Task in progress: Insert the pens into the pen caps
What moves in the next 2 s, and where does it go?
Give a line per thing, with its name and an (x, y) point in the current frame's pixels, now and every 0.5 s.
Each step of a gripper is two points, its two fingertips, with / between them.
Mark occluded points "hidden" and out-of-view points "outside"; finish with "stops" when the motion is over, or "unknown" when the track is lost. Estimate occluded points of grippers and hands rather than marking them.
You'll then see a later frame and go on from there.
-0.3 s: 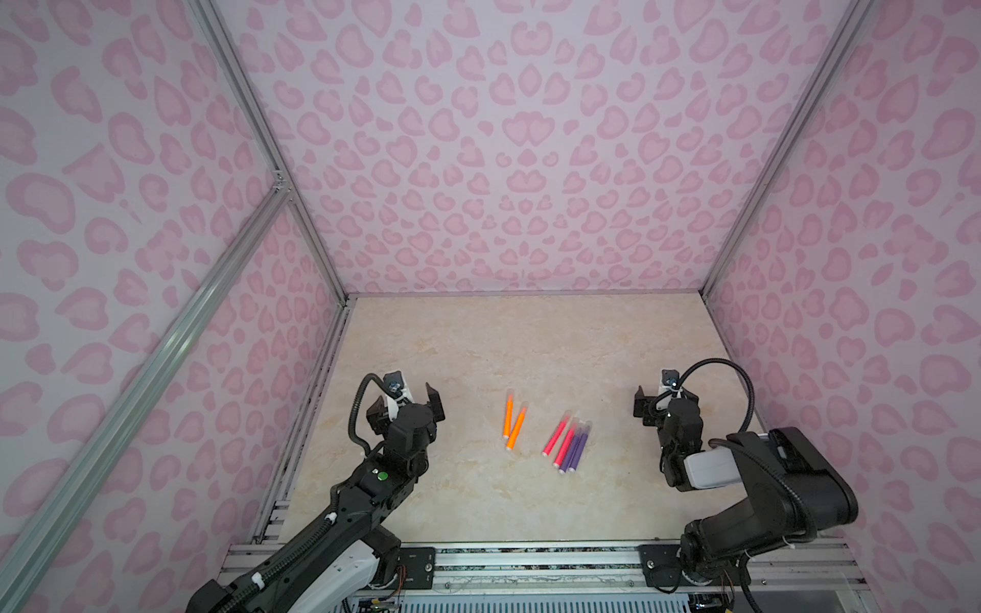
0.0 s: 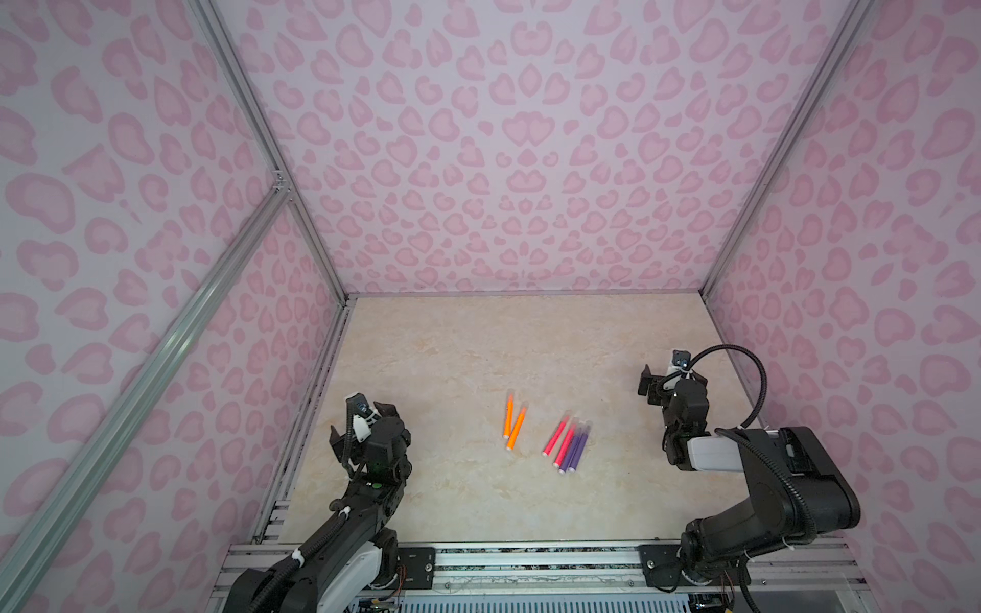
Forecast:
robot's left gripper: (335, 425)/(375, 404) (358, 391)/(396, 379) (365, 383)/(402, 373) stops

